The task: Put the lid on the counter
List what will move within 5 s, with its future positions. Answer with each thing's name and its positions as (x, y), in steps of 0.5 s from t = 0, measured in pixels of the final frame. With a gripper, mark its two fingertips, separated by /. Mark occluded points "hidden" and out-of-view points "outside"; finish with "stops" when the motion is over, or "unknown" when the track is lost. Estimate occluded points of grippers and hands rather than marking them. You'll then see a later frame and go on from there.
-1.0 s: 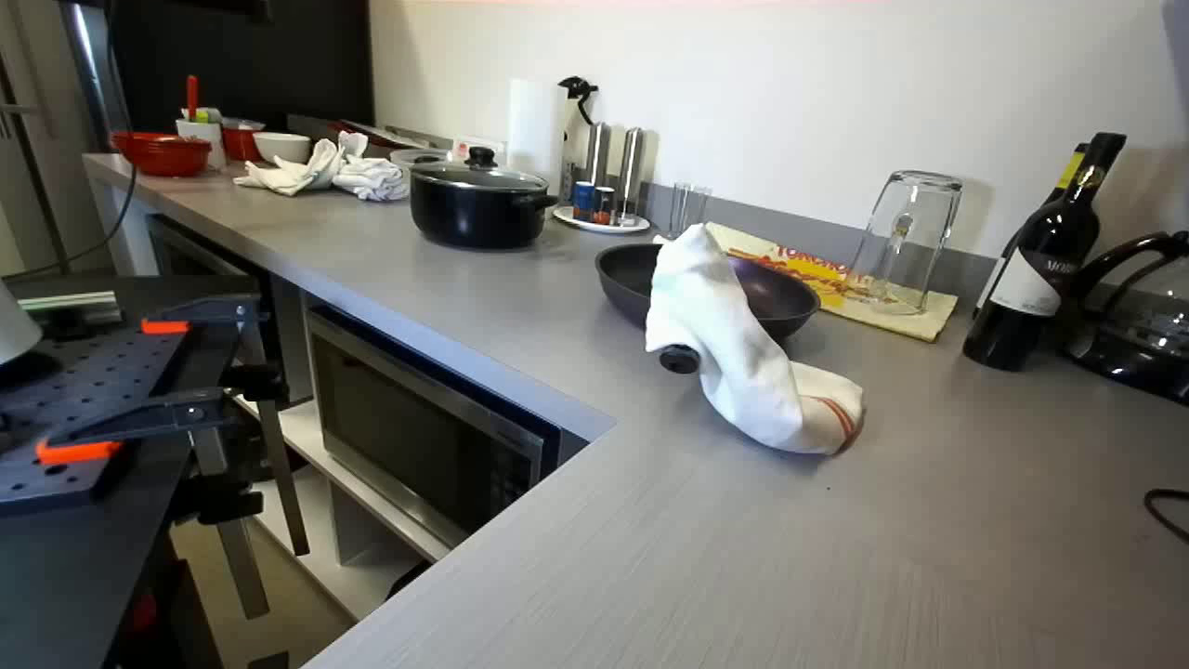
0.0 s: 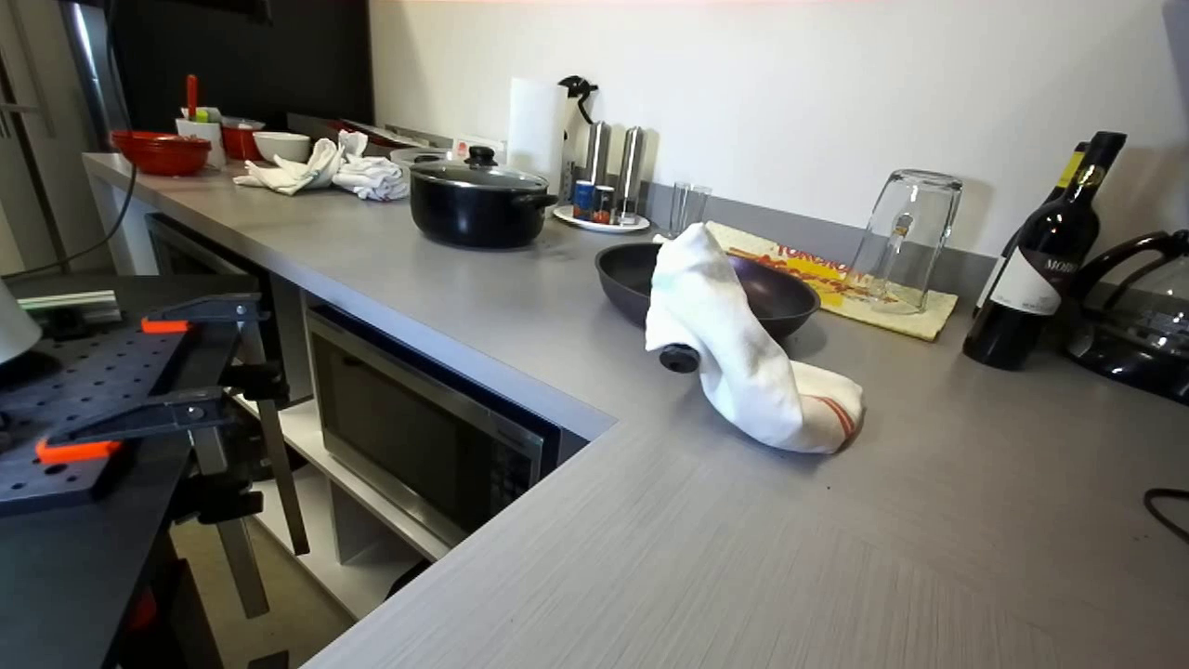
gripper: outside (502, 45)/(453, 47) (506, 84)/(453, 86) (563, 131)/(511, 129) (559, 142)/(509, 139) (532, 152)/(483, 147) (518, 160)/(468, 154) (509, 159)/(460, 152) (500, 162)/(453, 154) (493, 160)/(467, 156) (493, 160)/(467, 156)

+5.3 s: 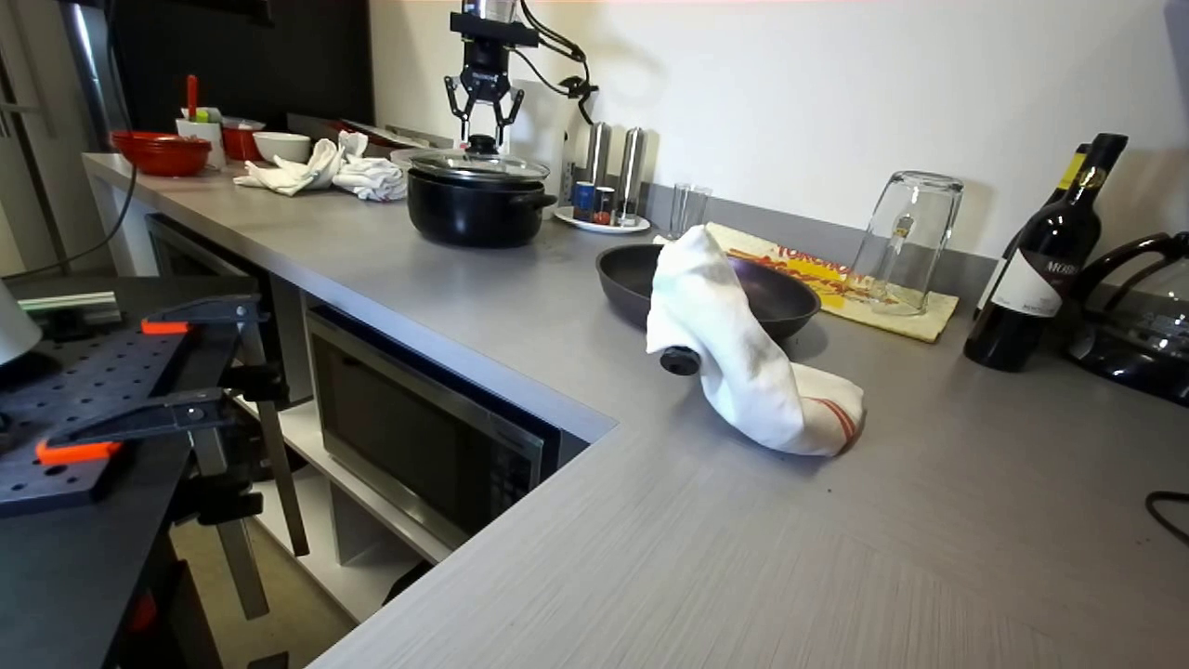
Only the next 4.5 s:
glass pot lid with black knob: (479, 162) (490, 148) (510, 156) (518, 165) (512, 184) (503, 215) (493, 250) (485, 279) stops
gripper: (496, 148)/(470, 145) (507, 133)/(480, 130) (527, 143)/(500, 141) (539, 148)/(511, 144) (531, 161)/(503, 156) (518, 198)/(491, 190) (502, 227)/(477, 218) (503, 267)/(479, 256) (508, 265)/(482, 253) (509, 261)/(466, 242)

